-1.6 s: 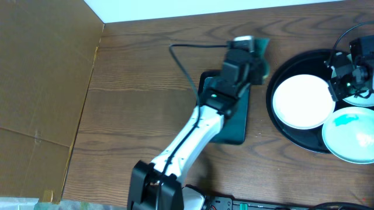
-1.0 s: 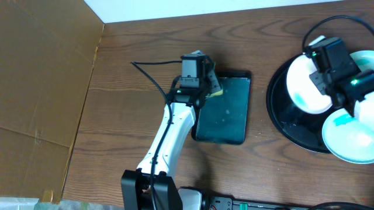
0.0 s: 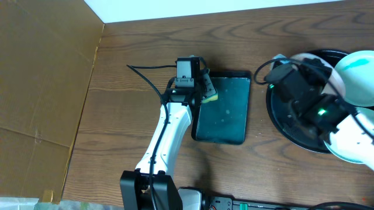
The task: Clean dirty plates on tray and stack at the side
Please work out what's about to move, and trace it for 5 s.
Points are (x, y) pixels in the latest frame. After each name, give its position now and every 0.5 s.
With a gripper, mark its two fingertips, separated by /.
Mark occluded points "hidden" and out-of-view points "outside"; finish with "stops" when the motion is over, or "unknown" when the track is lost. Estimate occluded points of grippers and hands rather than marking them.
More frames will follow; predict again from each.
green and yellow sponge: (209, 87) (209, 87) (209, 87) (209, 87) (209, 86) (209, 86) (209, 85) (209, 85) (209, 85) (218, 81) (236, 80)
white plate: (317, 80) (349, 77) (373, 73) hidden hidden hidden hidden hidden hidden hidden hidden
mint green plate: (363, 79) (363, 79) (361, 79) (356, 78) (355, 78) (355, 78) (355, 78) (355, 78) (347, 74) (306, 83) (304, 89)
left gripper: (214, 93)/(203, 93) (214, 93)/(203, 93) (214, 93)/(203, 93) (214, 93)/(203, 93) (214, 92)/(203, 93) (214, 92)/(203, 92) (214, 91)/(203, 92) (214, 90)/(203, 91) (214, 90)/(203, 91) (221, 88)/(211, 88) (238, 87)/(228, 85)
right gripper: (319, 69)/(323, 75) outside outside outside outside (361, 82)/(368, 86) (368, 86)/(372, 90) (373, 91)/(373, 94) (369, 82)/(372, 85) (333, 74)/(337, 79) (329, 83)/(333, 88)

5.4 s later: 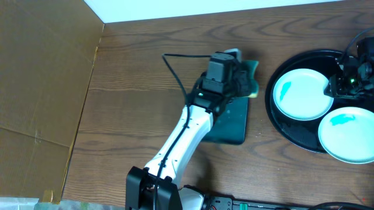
green and yellow sponge: (250, 79) (269, 80) (298, 79) (296, 85) (294, 90) (287, 81) (302, 83) (304, 87) (303, 91) (286, 85) (288, 88)
mint green plate: (303, 94) (304, 94) (305, 92) (305, 92) (305, 92) (305, 91) (304, 93) (305, 98) (306, 103) (304, 100) (304, 98)
mint green plate: (350, 135) (350, 135) (349, 135) (349, 135) (349, 135) (348, 135) (353, 132) (357, 128) (360, 125) (356, 128) (354, 130)
left gripper: (252, 86)/(243, 83) (270, 88)/(262, 82) (297, 88)/(290, 79) (297, 94)/(291, 84) (298, 100)/(292, 88) (292, 89)/(284, 79) (303, 94)/(297, 82) (305, 98)/(299, 86) (304, 101)/(298, 89) (289, 94)/(282, 83) (289, 96)/(284, 85)

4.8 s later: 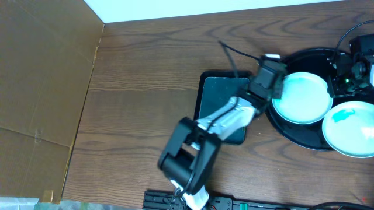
green and yellow sponge: (277, 82) (300, 94) (295, 88) (288, 80) (284, 78) (283, 84) (242, 61) (208, 78) (199, 83) stops
mint green plate: (303, 98) (305, 97) (305, 96) (304, 95) (304, 94) (305, 94) (307, 84) (309, 57) (311, 49) (323, 52) (333, 50)
left gripper: (280, 90)/(273, 80) (300, 102)/(295, 90) (296, 97)/(290, 86) (290, 91)/(283, 80) (287, 89)/(280, 79) (286, 94)/(279, 84) (250, 71)/(238, 68) (215, 87)/(204, 86) (206, 91)/(195, 91) stops
right gripper: (328, 89)/(331, 93) (329, 88)/(332, 92) (329, 88)/(332, 92) (329, 88)/(332, 92) (329, 87)/(332, 91) (330, 85)/(333, 89) (328, 74)/(332, 79) (318, 47)/(323, 52) (311, 39)/(318, 45) (320, 41)/(326, 47) (334, 43)/(340, 50)

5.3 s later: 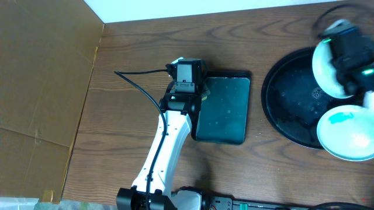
mint green plate: (349, 133) (349, 133) (349, 133) (349, 133) (349, 133) (349, 133) (349, 133) (351, 134) (346, 122) (338, 100) (322, 92)
right gripper: (336, 65)/(341, 70) outside outside outside outside (360, 114)/(371, 121) (354, 127)/(370, 140) (352, 139)/(364, 151) (352, 136)/(358, 143) (350, 118)/(356, 124) (342, 103)/(346, 108)

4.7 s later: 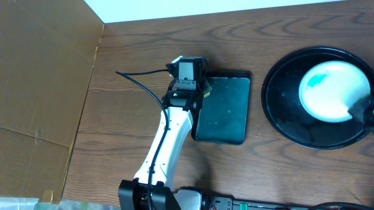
green and yellow sponge: (201, 80) (201, 80) (203, 83) (212, 91) (219, 97) (221, 87) (254, 79) (297, 85) (304, 92) (291, 94) (281, 84)
mint green plate: (334, 92) (313, 92) (305, 94) (306, 96) (305, 95) (304, 95) (304, 96) (304, 96) (303, 96) stops
left gripper: (209, 89)/(197, 89) (209, 89)/(197, 89) (211, 89)/(199, 90) (219, 93)/(208, 97) (225, 98)/(214, 103) (226, 91)/(215, 93) (257, 88)/(248, 83) (297, 96)/(291, 86) (305, 102)/(300, 91) (295, 103)/(288, 91) (285, 93)/(278, 83)
right gripper: (349, 110)/(355, 116) (337, 97)/(340, 102) (332, 93)/(335, 98) (332, 94)/(335, 98) (331, 93)/(334, 97) (330, 92)/(333, 96) (330, 92)/(333, 96) (329, 91)/(331, 95) (327, 91)/(330, 95) stops

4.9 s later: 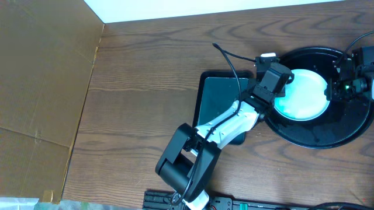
green and yellow sponge: (279, 83) (288, 89) (288, 92) (290, 79) (292, 75) (289, 79) (288, 89) (293, 100) (289, 92) (290, 82) (293, 80)
left gripper: (283, 92)/(276, 82) (293, 98)/(285, 87) (290, 103)/(285, 90) (293, 90)/(286, 79) (293, 88)/(288, 77) (289, 92)/(285, 80) (289, 101)/(285, 89) (296, 110)/(291, 98) (290, 104)/(286, 91) (291, 95)/(285, 83) (294, 93)/(289, 81)

